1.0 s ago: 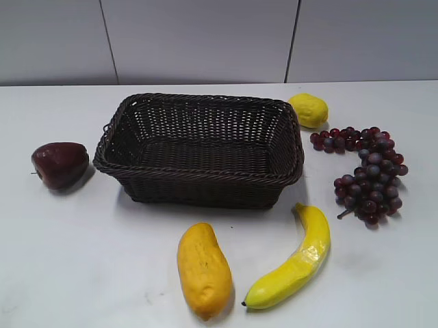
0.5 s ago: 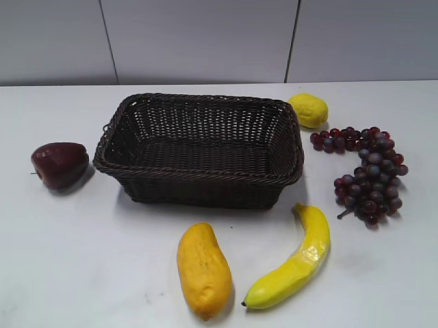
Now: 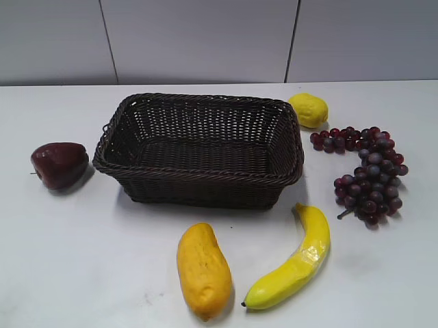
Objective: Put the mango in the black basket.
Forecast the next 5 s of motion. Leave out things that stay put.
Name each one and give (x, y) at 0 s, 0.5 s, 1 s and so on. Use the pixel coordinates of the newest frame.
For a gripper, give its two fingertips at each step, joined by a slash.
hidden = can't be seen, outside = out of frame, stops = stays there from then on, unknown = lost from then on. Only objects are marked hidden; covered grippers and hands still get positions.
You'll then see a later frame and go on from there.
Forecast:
orange-yellow mango: (204, 271) (204, 271) (204, 271) (204, 271) (204, 271) (204, 271) (204, 271) (200, 268) (187, 235) (166, 129) (187, 98)
robot's left gripper: outside outside outside (12, 165)/(53, 171) (112, 220)/(169, 223) (170, 230)/(225, 242) (179, 274)/(231, 285) (184, 284)/(230, 294) (168, 246)/(216, 257) (145, 126)/(185, 148) (173, 93)/(193, 127)

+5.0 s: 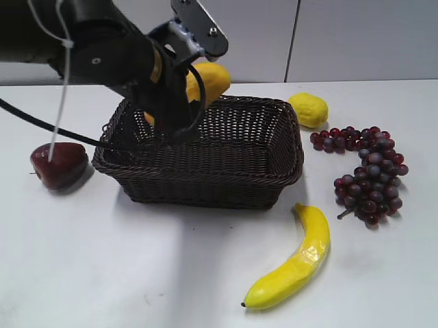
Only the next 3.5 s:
orange-yellow mango: (186, 94) (192, 147) (175, 152) (171, 152) stops
robot's left gripper: (172, 92)/(192, 127) (169, 83)/(192, 119) (118, 52)/(151, 77) outside/(39, 78) outside outside outside outside

